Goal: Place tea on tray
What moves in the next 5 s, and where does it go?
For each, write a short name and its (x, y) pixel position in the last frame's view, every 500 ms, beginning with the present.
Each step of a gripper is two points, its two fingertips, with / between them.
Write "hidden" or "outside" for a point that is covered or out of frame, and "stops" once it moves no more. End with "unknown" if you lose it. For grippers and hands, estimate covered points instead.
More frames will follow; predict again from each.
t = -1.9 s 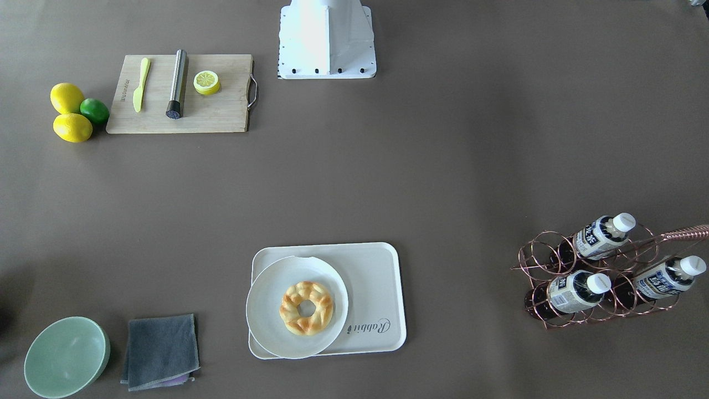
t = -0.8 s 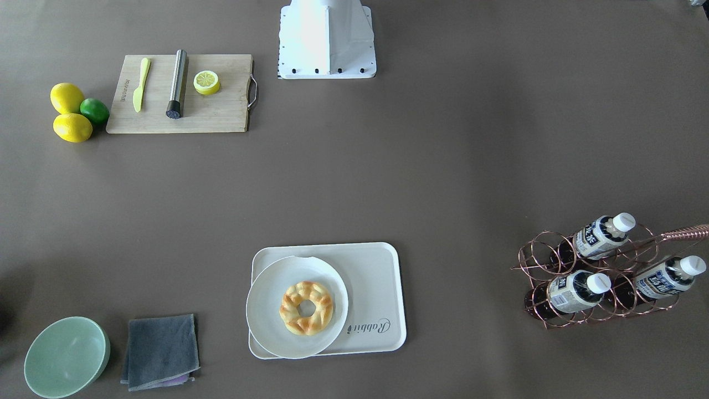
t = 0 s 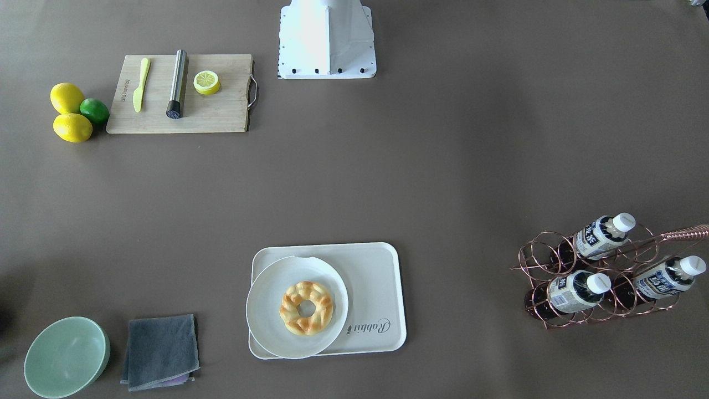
robot's left gripper: outside outside outside outside/(697, 102) (681, 115)/(640, 113) (660, 145)/(613, 147) (642, 182)/(592, 184) (634, 209)/(586, 208) (634, 216)/(587, 214) (638, 219)/(591, 217) (641, 222)/(599, 221)

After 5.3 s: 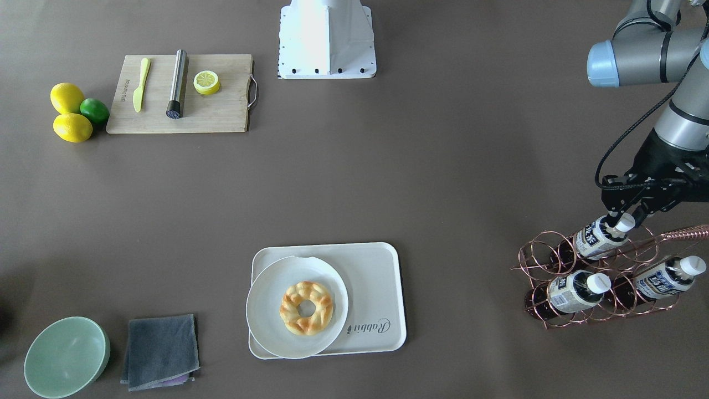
tea bottle with white cap: (588, 242) (606, 237) (624, 232) (592, 210) (525, 175) (454, 142) (394, 137) (338, 135) (325, 140) (317, 143) (318, 145)
robot's left gripper: (631, 225)/(605, 224) (630, 229)/(613, 229) (665, 226)/(646, 225) (689, 187)/(669, 187) (623, 152)/(603, 151) (489, 115)/(471, 116) (399, 99)/(380, 101) (348, 106)/(330, 108) (324, 119)/(307, 121) (323, 121)/(307, 122) (325, 125)/(307, 126)

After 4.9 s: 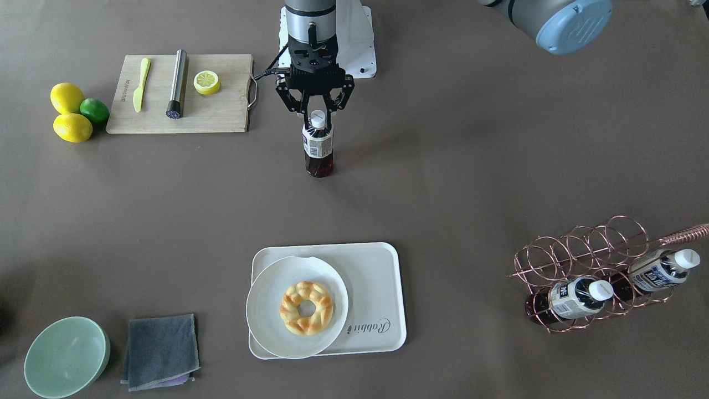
robot's left gripper: (324, 125)/(307, 126) (337, 118)/(292, 119) (345, 115)/(297, 114) (434, 136)/(384, 134) (518, 157)/(468, 159) (588, 166)/(540, 174) (694, 152)/(641, 159) outside outside stops
robot's right gripper: outside outside outside outside (1, 148)/outside (119, 154)/(67, 158) (236, 120)/(188, 127) (285, 98)/(238, 105) (325, 96)/(279, 100) (332, 107)/(289, 110) (337, 117)/(297, 120)

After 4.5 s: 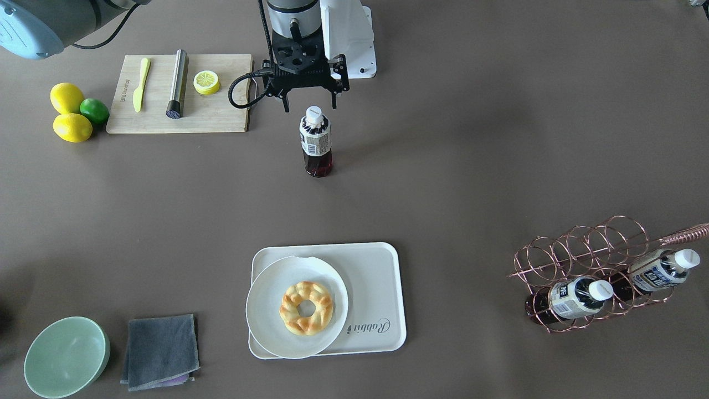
tea bottle with white cap: (317, 144) (317, 144) (317, 145) (319, 151) (336, 180) (366, 229) (374, 264) (375, 277) (378, 280) stops
robot's right gripper: (332, 108)/(289, 111) (337, 117)/(297, 120) (325, 123)/(304, 124) (322, 124)/(305, 125) (344, 154)/(325, 154) (380, 215)/(361, 215) (390, 257)/(370, 257) (388, 267)/(369, 268) (393, 268)/(373, 268) (400, 269)/(366, 269) (417, 255)/(360, 255)

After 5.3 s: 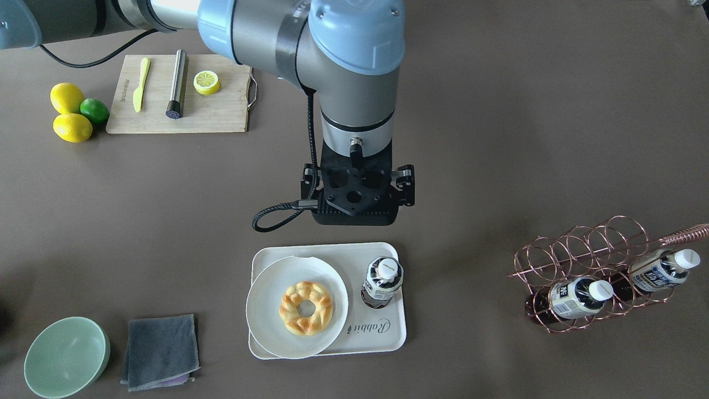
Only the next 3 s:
robot's right gripper: (386, 218)/(328, 218) (242, 180)/(183, 181) (50, 177)/outside outside outside outside outside

